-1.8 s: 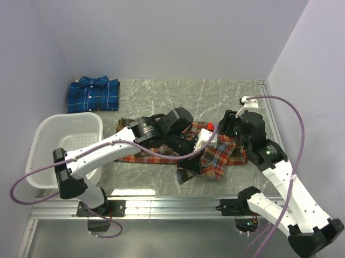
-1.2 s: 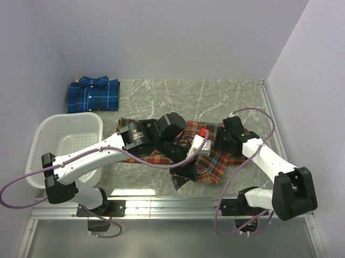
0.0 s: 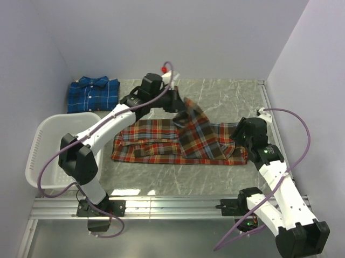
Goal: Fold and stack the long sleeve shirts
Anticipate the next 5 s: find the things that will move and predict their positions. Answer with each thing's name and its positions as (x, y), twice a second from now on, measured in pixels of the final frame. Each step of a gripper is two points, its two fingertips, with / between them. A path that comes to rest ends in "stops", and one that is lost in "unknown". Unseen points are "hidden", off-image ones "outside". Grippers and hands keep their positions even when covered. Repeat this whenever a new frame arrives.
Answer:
robot's left gripper: (188, 109)/(188, 109) (159, 126)/(159, 126) (155, 118)/(155, 118) (149, 127)/(149, 126) (134, 130)/(147, 125) (133, 128)/(145, 124) (137, 140)/(147, 136) (139, 142)/(148, 139) (139, 143)/(145, 141) (142, 140)/(145, 139) (145, 138)/(146, 138)
robot's right gripper: (233, 132)/(243, 137) (226, 134)/(235, 138) (221, 135)/(230, 138) (203, 143)/(212, 144) (213, 140)/(222, 142) (225, 139)/(233, 144) (227, 142)/(233, 148) stops

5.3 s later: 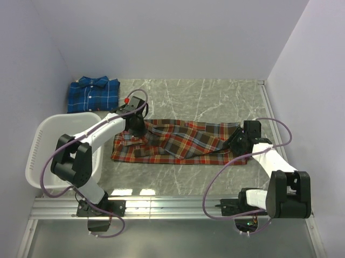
robot's left gripper: (143, 135)/(143, 135) (139, 131)/(139, 131) (137, 133)/(137, 133) (128, 134)/(143, 131) (164, 132)/(176, 133) (184, 157)/(190, 160) (179, 150)/(190, 155) (152, 130)/(162, 128) (142, 134)/(154, 129) (134, 122)/(148, 119) (133, 131)/(147, 129)
robot's right gripper: (224, 144)/(231, 149) (226, 143)/(232, 149) (228, 140)/(235, 146) (226, 132)/(234, 137) (210, 134)/(217, 139) (219, 136)/(224, 142) (231, 127)/(235, 133) (235, 120)/(238, 126) (242, 119)/(246, 126) (222, 138)/(229, 144) (218, 147)/(224, 152)

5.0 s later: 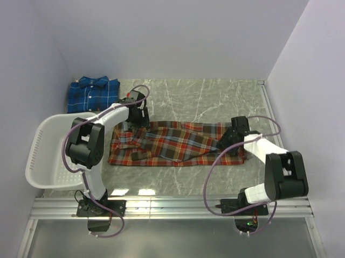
red and brown plaid shirt: (177, 144) (175, 141) (173, 143) (172, 144) (173, 136) (174, 133) (174, 133) (174, 134) (174, 134) (174, 134) (187, 128)
robot's left gripper: (133, 132)/(147, 129) (132, 148)/(145, 144) (137, 143)/(152, 139) (133, 145)/(146, 143) (133, 146)/(146, 143) (131, 150)/(144, 147) (128, 158)/(132, 157) (125, 161)/(137, 156) (126, 156)/(138, 151) (120, 144)/(137, 138) (121, 140)/(137, 135)
robot's right gripper: (218, 146)/(224, 151) (213, 113)/(219, 117) (209, 104)/(217, 108) (198, 134)/(202, 136) (199, 118)/(202, 120) (209, 105)/(214, 106) (182, 130)/(187, 131) (193, 129)/(198, 131) (205, 119)/(210, 120) (184, 140)/(190, 141) (199, 133)/(205, 134)

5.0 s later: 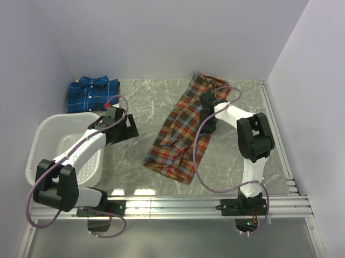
red and brown plaid shirt: (188, 128) (198, 127) (203, 128) (196, 133) (187, 140) (185, 145) (183, 143) (184, 134) stops
robot's left gripper: (121, 140)/(137, 135) (123, 140)/(139, 134) (125, 140)/(140, 135) (124, 139)/(139, 134) (123, 139)/(138, 134) (122, 139)/(138, 134) (120, 138)/(136, 132) (120, 138)/(135, 132) (139, 151)/(153, 146) (151, 170)/(165, 168) (158, 175)/(165, 174)
robot's right gripper: (202, 132)/(207, 133) (213, 130)/(219, 132) (193, 114)/(203, 116) (183, 122)/(190, 121) (166, 142)/(173, 138) (173, 135)/(182, 132) (184, 147)/(194, 147) (186, 131)/(195, 131) (202, 137)/(211, 140) (205, 168)/(215, 173) (201, 170)/(209, 175)

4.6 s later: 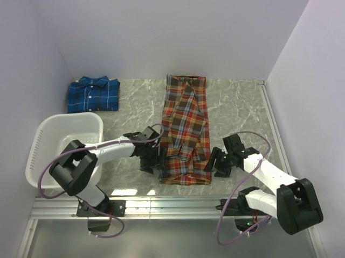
red and brown plaid shirt: (185, 131) (185, 131) (184, 135) (183, 137) (183, 129) (182, 122) (182, 116) (182, 114) stops
robot's left gripper: (153, 173)/(166, 171) (160, 176)/(163, 175) (160, 174)/(160, 174) (156, 181)/(156, 181) (159, 155)/(159, 155) (162, 127)/(162, 127) (162, 114)/(162, 114) (163, 112)/(163, 112) (158, 110)/(165, 107) (148, 93)/(163, 88) (126, 106)/(143, 101)
robot's right gripper: (204, 170)/(214, 175) (201, 171)/(207, 175) (206, 175)/(206, 175) (206, 180)/(206, 180) (204, 161)/(204, 161) (201, 133)/(201, 133) (202, 124)/(202, 124) (199, 119)/(199, 119) (197, 116)/(202, 119) (201, 101)/(208, 103) (190, 130)/(196, 131)

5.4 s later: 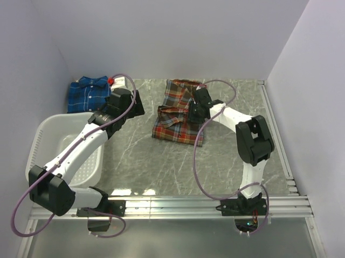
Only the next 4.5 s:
robot's left gripper: (124, 110)/(141, 107) (122, 110)/(140, 107) (122, 111)/(139, 107) (120, 110)/(138, 107) (120, 111)/(137, 108) (117, 111)/(134, 107) stops
robot's right gripper: (188, 121)/(193, 122) (189, 104)/(195, 105) (176, 99)/(182, 99) (169, 113)/(174, 113) (172, 96)/(177, 96) (159, 110)/(165, 107) (161, 123)/(166, 120) (160, 126)/(164, 123) (169, 119)/(169, 119) (178, 101)/(184, 98)

